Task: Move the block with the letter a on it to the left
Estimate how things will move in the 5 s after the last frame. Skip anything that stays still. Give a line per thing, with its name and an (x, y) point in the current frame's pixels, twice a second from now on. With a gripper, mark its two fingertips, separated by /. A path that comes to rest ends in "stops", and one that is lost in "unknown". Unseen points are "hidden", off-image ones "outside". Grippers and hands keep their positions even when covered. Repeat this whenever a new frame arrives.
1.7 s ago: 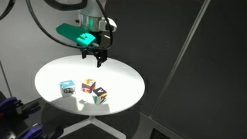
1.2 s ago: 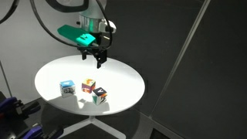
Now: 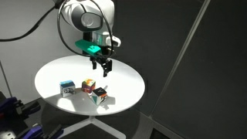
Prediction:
gripper: (104, 77)/(95, 70) (105, 82)/(96, 75) (105, 84)/(96, 77) (105, 89)/(97, 82) (105, 92)/(97, 86) (105, 92)/(97, 85) (103, 92)/(95, 86) (103, 93)/(95, 87) (104, 94)/(96, 88) (105, 96)/(97, 90) (103, 96)/(98, 92)

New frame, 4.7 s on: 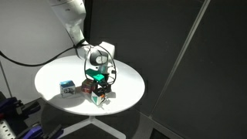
black-topped letter A block: (99, 97) (99, 97) (99, 97) (99, 95) (97, 92) (92, 91) (88, 90) (86, 90) (86, 90) (86, 86) (82, 80)
gripper: (104, 96)/(97, 90) (103, 96)/(98, 93) (101, 96)/(99, 94) (103, 92)/(101, 91) (100, 89)/(97, 89) (94, 88)/(90, 88) (89, 87)/(85, 87) (88, 87)/(84, 87) (88, 87)/(84, 87) (88, 83)/(85, 83) (84, 75)/(81, 76)

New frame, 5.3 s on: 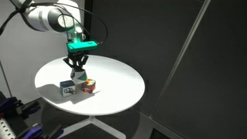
black-topped letter A block: (79, 76) (71, 74) (63, 74) (62, 73) (61, 73) (60, 73) (57, 72) (54, 72) (54, 76) (56, 79) (56, 80)
gripper: (80, 72)/(77, 73) (72, 70)/(69, 71) (64, 70)/(61, 71) (62, 70)/(59, 71) (62, 70)/(59, 71) (60, 69)/(57, 70) (58, 67)/(55, 68) (55, 69)/(52, 70) (54, 73)/(52, 74) (57, 76)/(55, 77) (61, 74)/(53, 78)

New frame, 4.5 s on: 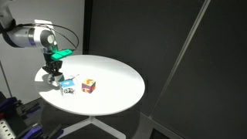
gripper: (58, 76)/(55, 77) (62, 73)/(53, 78) (63, 70)/(52, 75) (66, 67)/(53, 71) (68, 66)/(53, 69) (69, 65)/(54, 66) (73, 66)/(56, 66) (72, 66)/(56, 66) (72, 67)/(56, 66) (71, 67)/(56, 64) (68, 66)/(55, 61)

